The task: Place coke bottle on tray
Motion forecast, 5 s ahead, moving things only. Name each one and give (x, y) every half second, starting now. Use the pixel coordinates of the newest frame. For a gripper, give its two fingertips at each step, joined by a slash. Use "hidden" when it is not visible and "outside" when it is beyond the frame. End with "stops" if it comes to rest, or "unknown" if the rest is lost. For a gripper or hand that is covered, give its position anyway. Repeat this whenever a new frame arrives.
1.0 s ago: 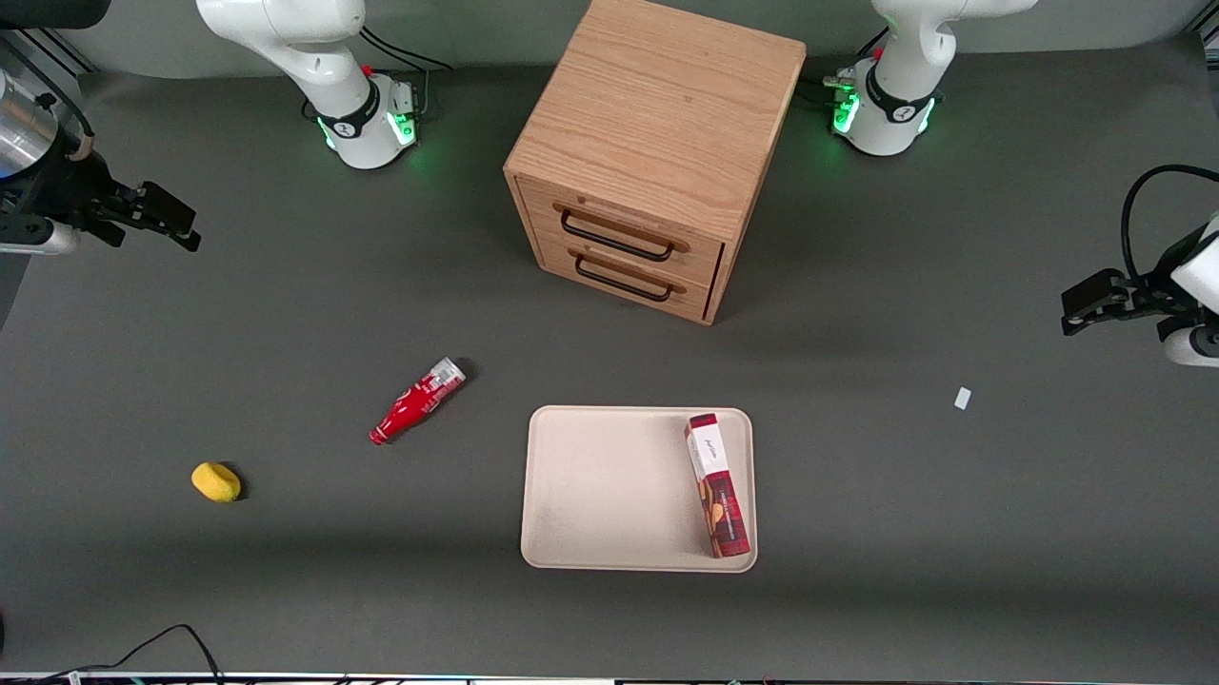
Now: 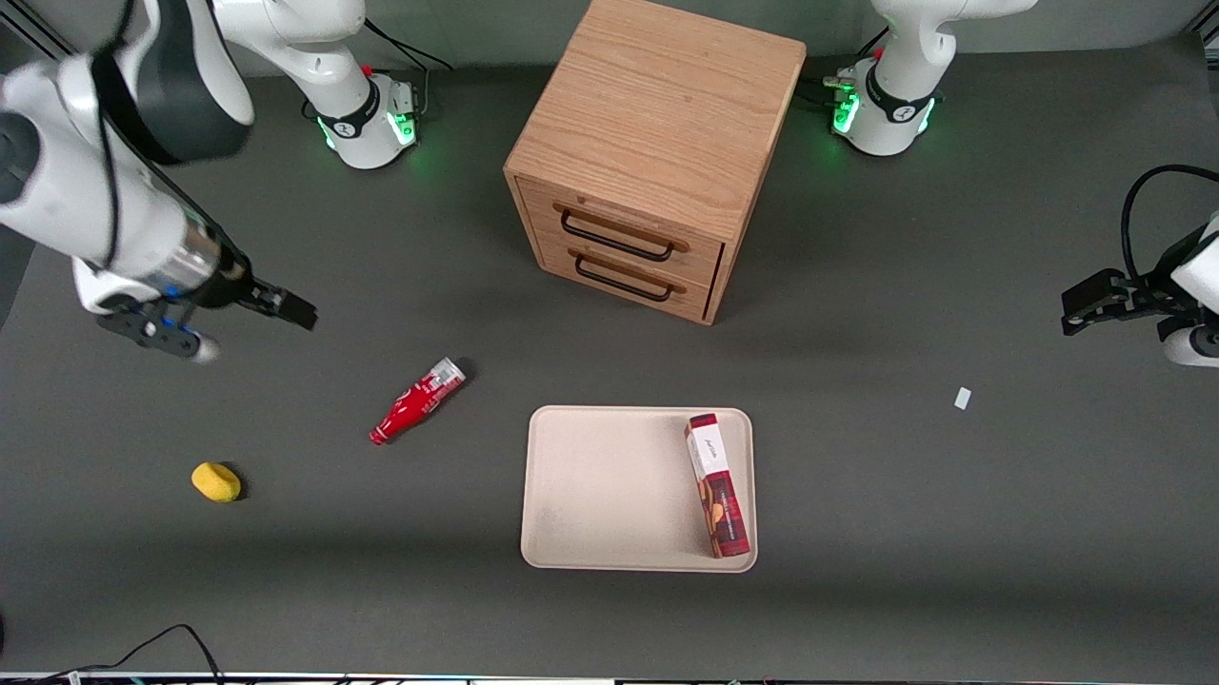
red coke bottle: (419, 400) (419, 400) (419, 400) (419, 400) (417, 398) (395, 413) (375, 430) (405, 468) (502, 488) (549, 496) (556, 502)
gripper: (254, 302)/(310, 322) (337, 352)/(378, 384) (390, 372)/(425, 406) (404, 381)/(436, 413) (418, 390)/(436, 408) (416, 396)/(434, 415) (375, 420)/(398, 439) (381, 462)/(413, 471) (506, 491)/(539, 489) (549, 490)/(579, 489) (551, 499)/(579, 498)

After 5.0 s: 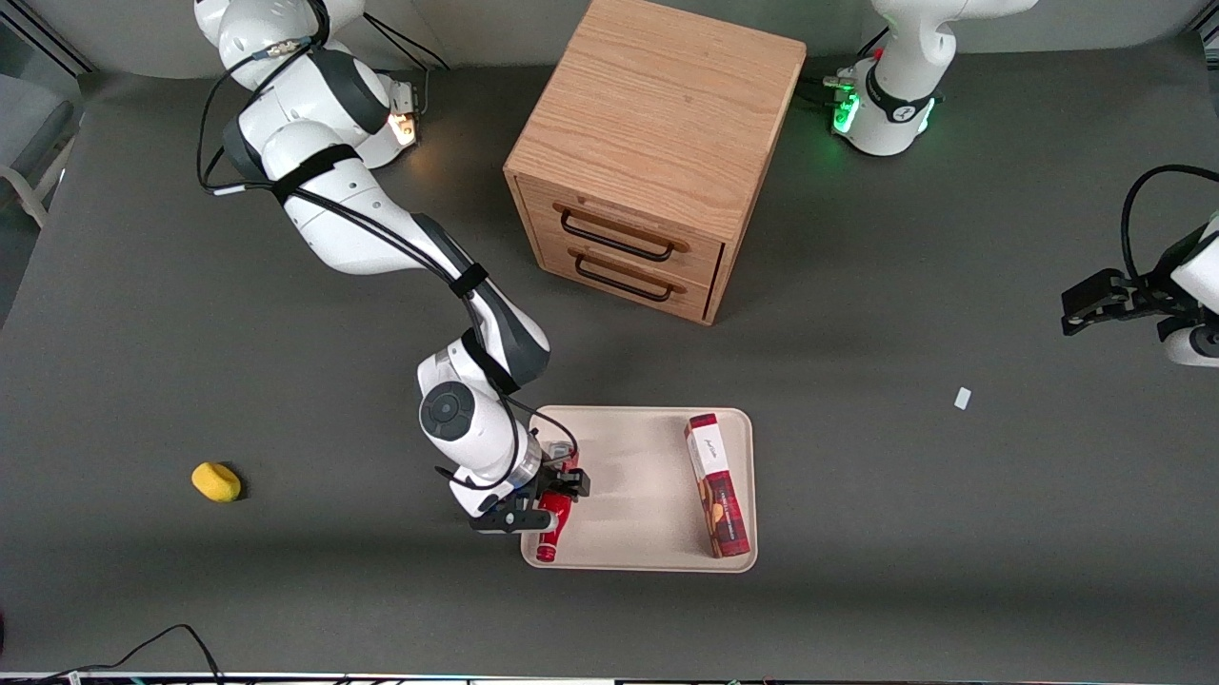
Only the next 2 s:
red coke bottle: (556, 502) (567, 502) (578, 502) (587, 501) (594, 500)
gripper: (551, 499)/(579, 498) (536, 505)/(585, 503) (533, 514)/(584, 512) (409, 502)/(469, 501) (239, 404)/(302, 410)

